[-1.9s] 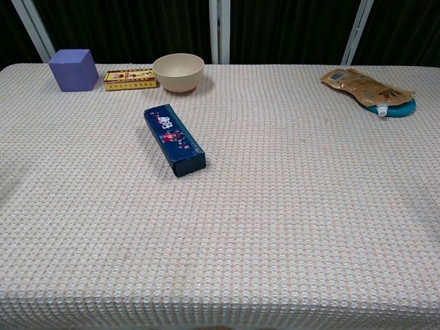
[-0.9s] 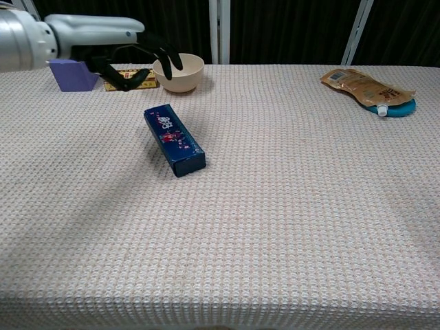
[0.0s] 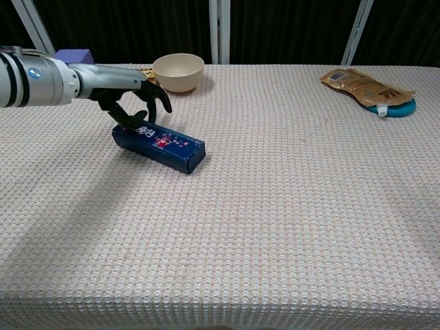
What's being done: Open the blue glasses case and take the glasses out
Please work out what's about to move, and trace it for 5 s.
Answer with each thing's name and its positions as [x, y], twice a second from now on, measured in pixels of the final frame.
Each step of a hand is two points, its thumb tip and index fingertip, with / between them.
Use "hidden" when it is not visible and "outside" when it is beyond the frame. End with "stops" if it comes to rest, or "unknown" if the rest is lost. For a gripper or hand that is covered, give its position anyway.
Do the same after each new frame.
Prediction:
blue glasses case: [159, 146] [155, 148] [155, 148] [155, 148] [155, 146] [153, 142] [157, 138] [157, 140] [158, 139] [171, 135] [198, 131]
round wire-frame glasses: hidden hidden hidden hidden hidden hidden [153, 148] [153, 148] [153, 148] [162, 142] [186, 134]
five-fingered robot hand: [146, 112]/[151, 124] [139, 126]/[153, 115] [141, 149]/[162, 119] [144, 149]/[159, 127] [144, 140]/[155, 130] [144, 116]/[152, 114] [142, 102]/[154, 99] [148, 131]/[162, 129] [125, 136]/[143, 106] [130, 137]/[150, 90] [170, 122]/[184, 96]

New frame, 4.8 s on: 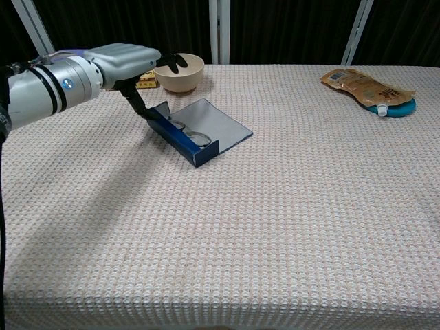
blue glasses case: [198, 131] [198, 131] [198, 131] [187, 136] [136, 138] [122, 133] [122, 135] [125, 142] [127, 146] stops
round wire-frame glasses: [186, 134] [186, 134] [187, 133] [168, 133] [122, 129] [116, 124] [118, 124] [127, 127] [137, 131] stops
five-fingered robot hand: [159, 116]/[177, 72] [186, 131]/[195, 131] [187, 140]/[193, 142] [153, 146]/[159, 148] [94, 138]/[98, 138] [100, 106]/[106, 108] [114, 88]/[119, 91] [144, 102]/[149, 106] [150, 105]/[155, 105] [140, 124]/[144, 113] [139, 123]/[142, 116]

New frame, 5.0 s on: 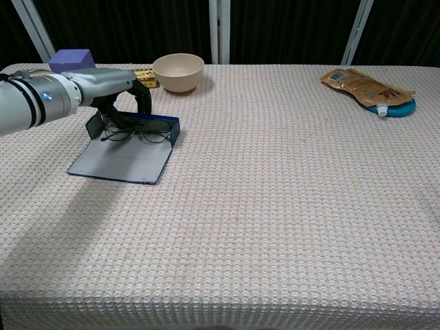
blue glasses case: [127, 146] [122, 146] [134, 130] [143, 125] [150, 122] [156, 122] [157, 124] stops
round wire-frame glasses: [137, 131] [134, 128] [140, 109] [146, 106] [144, 131] [140, 147] stops
five-fingered robot hand: [139, 123]/[142, 116] [136, 120]/[139, 115] [143, 103]/[146, 95] [148, 98]/[153, 90] [152, 95]/[156, 86] [158, 93]/[165, 79] [160, 92]/[173, 85] [143, 135]/[153, 127] [141, 146]/[147, 138] stops

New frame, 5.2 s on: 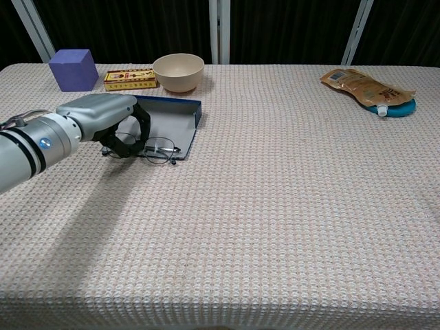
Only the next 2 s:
round wire-frame glasses: [141, 148] [157, 157] [191, 185] [211, 200] [211, 200]
five-fingered robot hand: [142, 144]/[144, 141] [154, 152]/[157, 150] [187, 187]/[200, 158] [205, 212]/[232, 146] outside

